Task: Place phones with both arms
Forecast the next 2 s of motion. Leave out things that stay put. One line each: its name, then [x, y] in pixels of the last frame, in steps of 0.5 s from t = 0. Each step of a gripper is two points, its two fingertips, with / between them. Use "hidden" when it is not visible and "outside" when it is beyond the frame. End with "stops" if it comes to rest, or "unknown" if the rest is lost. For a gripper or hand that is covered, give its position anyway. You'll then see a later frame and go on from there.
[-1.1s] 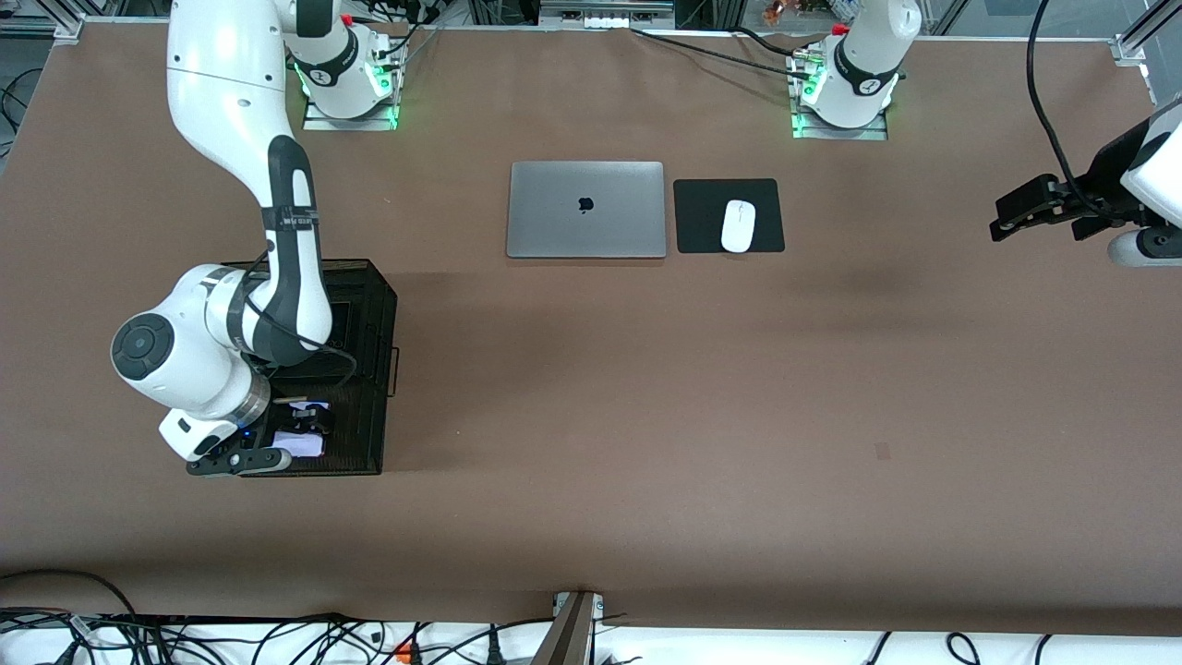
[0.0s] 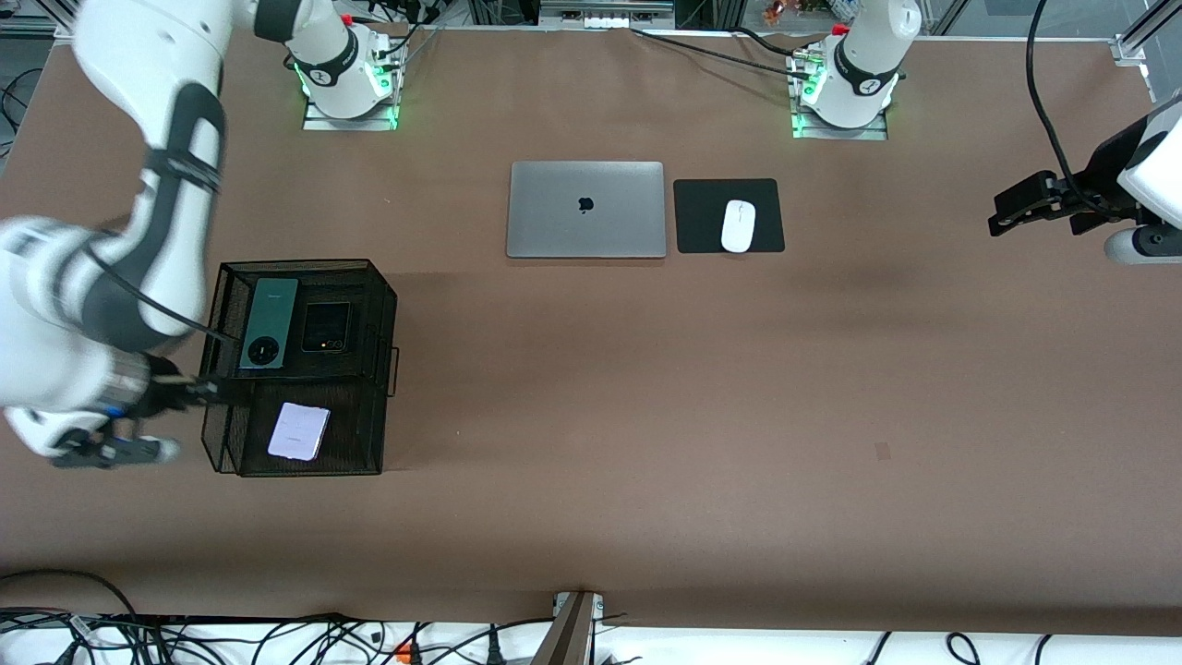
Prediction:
robot's right gripper: [192, 406]/[250, 402] [137, 334]/[198, 341] [137, 330]/[196, 342] [90, 316]/[160, 323] [111, 309]/[179, 314]

